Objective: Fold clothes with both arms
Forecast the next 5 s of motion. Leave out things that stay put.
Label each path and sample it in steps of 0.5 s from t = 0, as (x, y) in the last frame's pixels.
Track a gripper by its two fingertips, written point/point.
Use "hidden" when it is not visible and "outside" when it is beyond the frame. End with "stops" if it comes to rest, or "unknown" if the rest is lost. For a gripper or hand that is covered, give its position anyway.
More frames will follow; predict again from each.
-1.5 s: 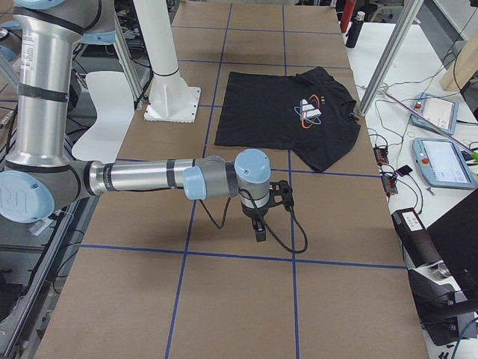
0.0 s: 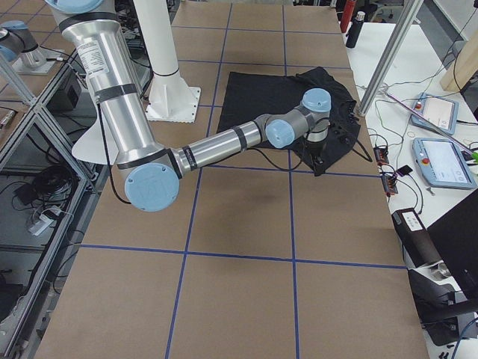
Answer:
robot's left gripper: outside/(296, 6) outside/(295, 7) (303, 0)/(295, 7) (303, 0)/(295, 7) (303, 0)/(295, 7) (303, 1)/(294, 7) (303, 1)/(294, 8) (303, 1)/(294, 8) (303, 1)/(294, 8) (305, 3)/(297, 10) (316, 20)/(312, 27)
robot's right gripper: (309, 157)/(317, 175) (313, 155)/(319, 171) (317, 157)/(321, 172) (319, 161)/(321, 174) (320, 165)/(321, 171) (322, 162)/(322, 163) (324, 140)/(324, 140) (315, 122)/(315, 122) (307, 121)/(307, 121) (309, 114)/(309, 124) (319, 119)/(321, 133)

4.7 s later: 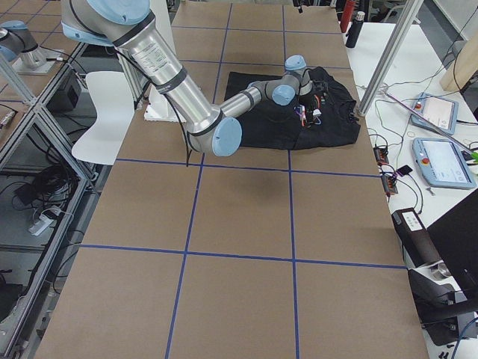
robot's left gripper: (308, 7)/(301, 13) (319, 28)/(316, 35) (323, 47)/(322, 55) (320, 60)/(321, 67) (321, 64)/(322, 69) (320, 66)/(321, 71) (319, 67)/(320, 72) (321, 69)/(321, 69) (322, 65)/(322, 66) (319, 74)/(320, 75) (318, 82)/(318, 83)
robot's right gripper: (312, 112)/(313, 124) (322, 125)/(325, 140) (323, 146)/(330, 162) (322, 153)/(328, 170) stops

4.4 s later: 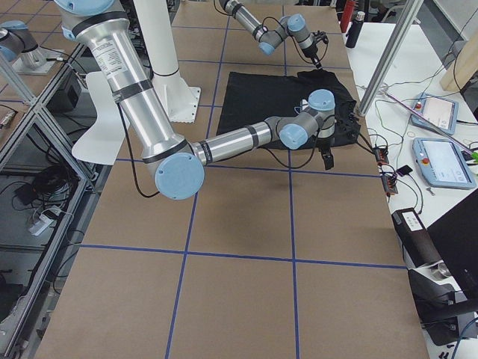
robot's left gripper: (320, 71)/(321, 72) (318, 82)/(318, 82) (316, 79)/(317, 83) (301, 60)/(300, 68) (274, 53)/(270, 58) (247, 61)/(245, 66) (234, 66)/(232, 72) (234, 70)/(232, 75) stops
robot's right gripper: (321, 151)/(328, 168) (321, 152)/(327, 168) (320, 149)/(326, 165) (306, 133)/(309, 150) (264, 126)/(264, 142) (233, 127)/(231, 143) stops

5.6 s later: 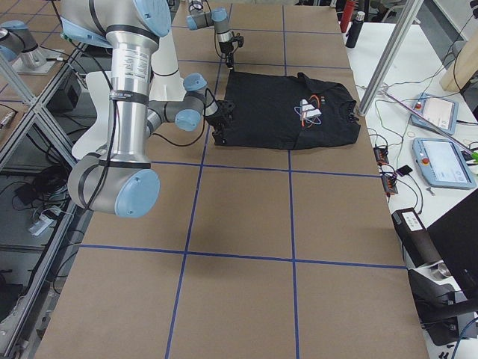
black printed T-shirt: (288, 112) (288, 112) (288, 112) (288, 112) (288, 112) (287, 112) (279, 109) (272, 107) (271, 109) (270, 110) (279, 110)
robot's left gripper: (233, 73)/(233, 73) (234, 72)/(234, 72) (234, 71)/(234, 71) (235, 71)/(235, 71) (235, 71)/(235, 71) (235, 71)/(235, 71) (233, 68)/(233, 68) (220, 48)/(220, 48) (212, 44)/(212, 44) (231, 58)/(231, 58) (260, 53)/(260, 53)
robot's right gripper: (228, 128)/(226, 144) (223, 130)/(220, 145) (219, 135)/(216, 146) (217, 139)/(215, 148) (215, 142)/(214, 147) (215, 143)/(214, 145) (217, 137)/(217, 137) (203, 125)/(203, 125) (194, 110)/(194, 110) (222, 115)/(222, 115) (257, 118)/(257, 118)

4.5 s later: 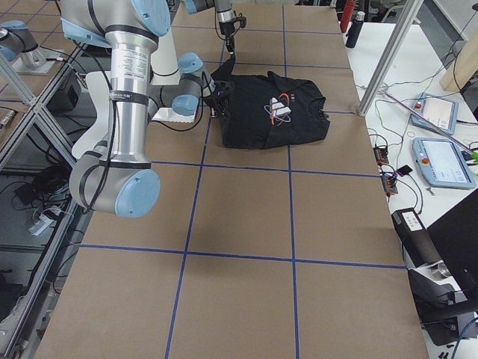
black printed T-shirt: (270, 110) (279, 110) (284, 111) (288, 111) (290, 111) stops
robot's left gripper: (232, 58)/(232, 58) (262, 53)/(262, 53) (284, 50)/(284, 50) (302, 52)/(302, 52) (309, 65)/(309, 65) (310, 66)/(310, 66) (311, 65)/(311, 65) (313, 63)/(313, 63) (313, 61)/(313, 63) (313, 53)/(311, 62) (294, 57)/(290, 65)
robot's right gripper: (224, 115)/(224, 116) (259, 118)/(259, 118) (285, 113)/(285, 113) (300, 116)/(300, 116) (307, 128)/(307, 128) (310, 133)/(310, 133) (312, 135)/(312, 135) (314, 132)/(314, 132) (316, 134)/(316, 134) (318, 127)/(315, 138) (311, 122)/(310, 136)

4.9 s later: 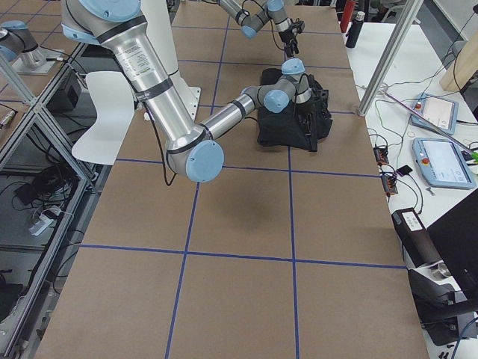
black printed T-shirt: (293, 111) (293, 111) (293, 111) (292, 110) (293, 107) (301, 95) (307, 86) stops
robot's left gripper: (297, 55)/(293, 63) (273, 71)/(269, 77) (267, 71)/(264, 75) (265, 73)/(265, 73) (268, 68)/(268, 68) (298, 55)/(298, 55) (322, 52)/(322, 52) (321, 41)/(318, 48) (318, 38)/(313, 46) stops
robot's right gripper: (312, 122)/(310, 136) (310, 120)/(308, 135) (309, 120)/(307, 134) (309, 120)/(307, 134) (308, 119)/(306, 133) (306, 117)/(304, 131) (304, 115)/(302, 129) (303, 105)/(300, 118) (300, 105)/(295, 116) (294, 109)/(290, 118) (288, 112)/(285, 118)

